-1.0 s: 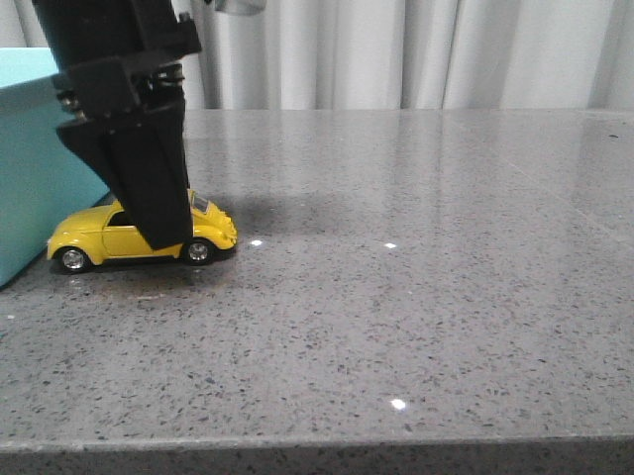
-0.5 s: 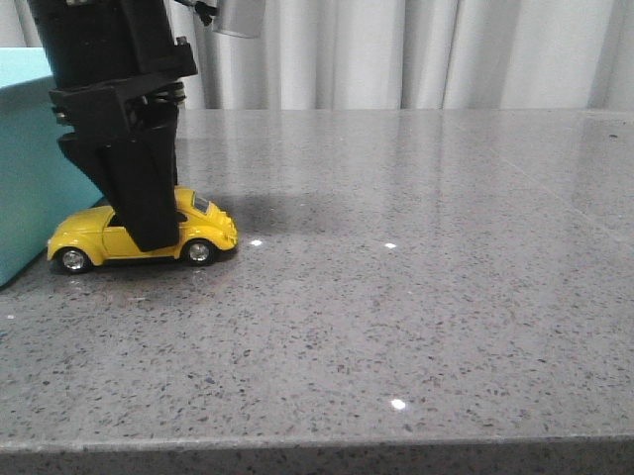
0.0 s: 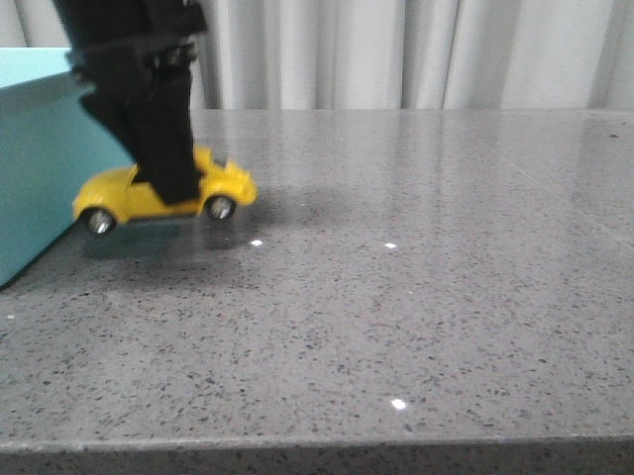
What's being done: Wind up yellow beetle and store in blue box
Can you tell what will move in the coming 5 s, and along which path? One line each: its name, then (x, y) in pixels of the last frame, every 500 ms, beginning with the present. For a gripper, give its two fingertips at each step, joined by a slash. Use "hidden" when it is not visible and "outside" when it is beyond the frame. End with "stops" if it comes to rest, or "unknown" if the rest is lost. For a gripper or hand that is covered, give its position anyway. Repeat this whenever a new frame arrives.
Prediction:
yellow toy beetle car: (164, 192) (195, 1) hidden hidden hidden hidden hidden hidden hidden hidden hidden
robot's left gripper: (187, 178)/(191, 193) outside outside outside outside/(3, 156) outside/(17, 136) outside outside stops

